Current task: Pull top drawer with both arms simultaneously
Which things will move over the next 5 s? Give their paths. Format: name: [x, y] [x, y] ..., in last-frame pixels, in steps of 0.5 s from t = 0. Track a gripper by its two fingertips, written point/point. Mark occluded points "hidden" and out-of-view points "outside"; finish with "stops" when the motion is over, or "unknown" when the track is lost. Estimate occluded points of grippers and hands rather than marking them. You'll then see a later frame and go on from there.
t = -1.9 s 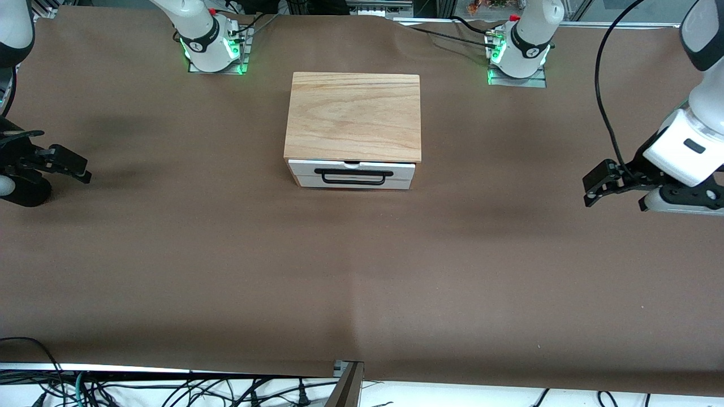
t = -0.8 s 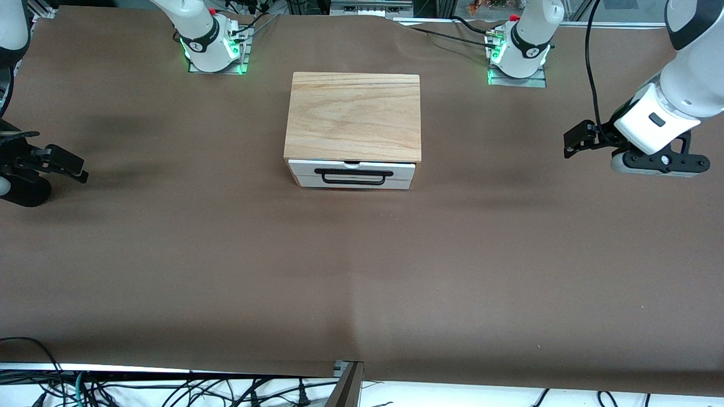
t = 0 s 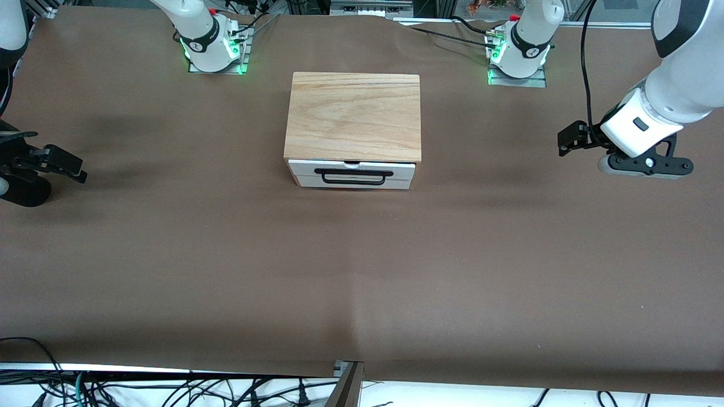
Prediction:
robot's left gripper: [562, 152]/[605, 155] [560, 147]/[603, 151] [529, 142]/[566, 149] [470, 150]/[493, 160] [429, 172]/[438, 183] [397, 179]/[398, 190] [374, 178]/[374, 186] stops
robot's right gripper: [37, 178]/[82, 179] [37, 178]/[82, 179] [55, 184]/[98, 185] [126, 197]/[161, 194] [187, 205]/[204, 202] [237, 203]/[241, 196] [290, 198]/[291, 187] [314, 190]/[316, 177] [328, 181]/[331, 169] [332, 175]/[333, 169] [332, 175]/[332, 170]

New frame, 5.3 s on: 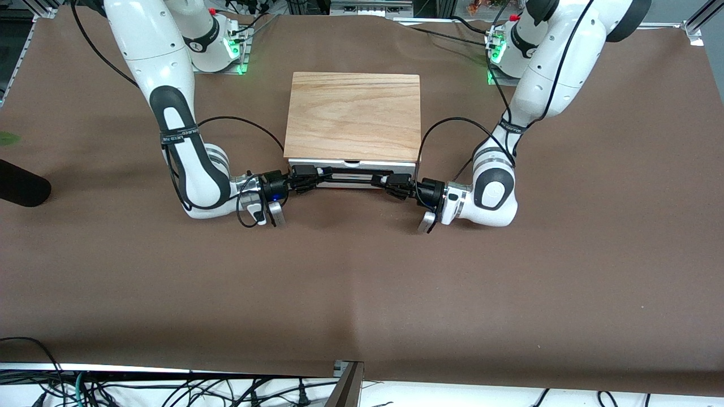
white-fronted wooden drawer with black handle: [352, 129] [352, 130] [351, 135] [351, 140] [351, 144] [351, 146] stops
robot's left gripper: [372, 179]/[372, 182] [371, 181]/[372, 183] [371, 182]/[371, 184] [371, 187]/[371, 189] [371, 195]/[371, 196] [373, 199]/[373, 201] stops
robot's right gripper: [331, 175]/[332, 170] [331, 176]/[331, 172] [330, 177]/[330, 173] [329, 183]/[329, 178] [327, 191]/[327, 187] [318, 199]/[318, 198] [317, 204]/[317, 203] [316, 208]/[315, 205] [324, 205]/[324, 202] [335, 204]/[335, 201] [336, 204]/[335, 201]

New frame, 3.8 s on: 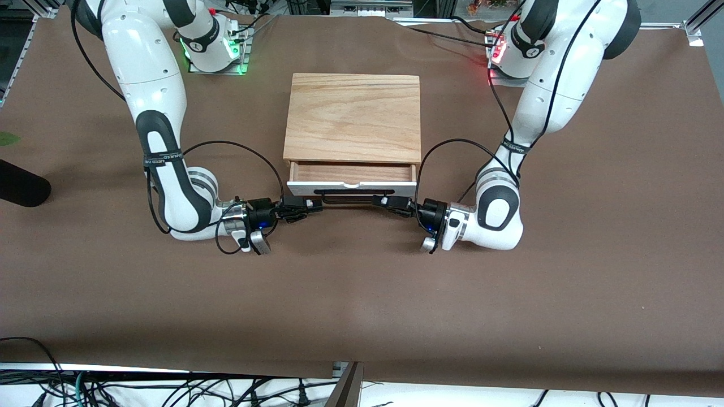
white-fronted wooden drawer with black handle: [352, 149] [352, 150] [352, 151] [353, 152] [353, 152] [353, 157] [353, 161] [352, 164] stops
robot's left gripper: [373, 199]/[373, 201] [373, 200]/[373, 201] [373, 201]/[374, 203] [373, 201]/[374, 203] [373, 201]/[374, 203] [373, 207]/[374, 208] [374, 209]/[374, 210] [374, 209]/[374, 211] [375, 208]/[376, 212] [378, 211]/[379, 215] [418, 233]/[424, 244]
robot's right gripper: [323, 206]/[322, 202] [331, 204]/[331, 201] [336, 204]/[336, 201] [336, 204]/[336, 202] [336, 204]/[336, 202] [335, 209]/[335, 207] [335, 213]/[335, 211] [333, 217]/[333, 214] stops

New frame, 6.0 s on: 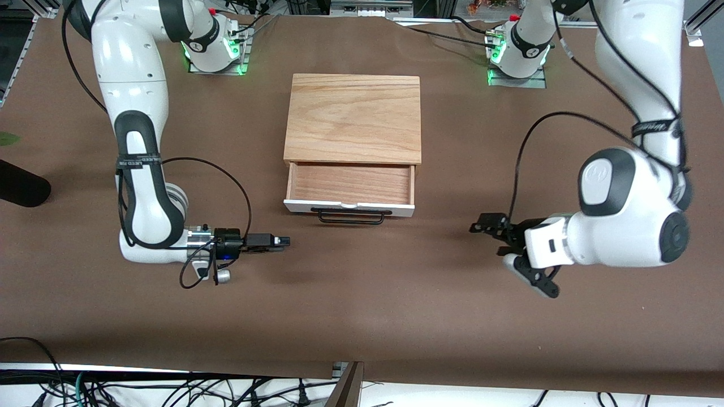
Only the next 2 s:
robot's left gripper: [474, 228]/[500, 249] [534, 189]/[574, 205] [569, 158]/[616, 169] [573, 140]/[616, 148] [574, 138]/[618, 147]
robot's right gripper: [283, 245]/[289, 241] [262, 239]/[273, 245] [226, 233]/[248, 239] [141, 228]/[174, 232] [62, 195]/[102, 201]

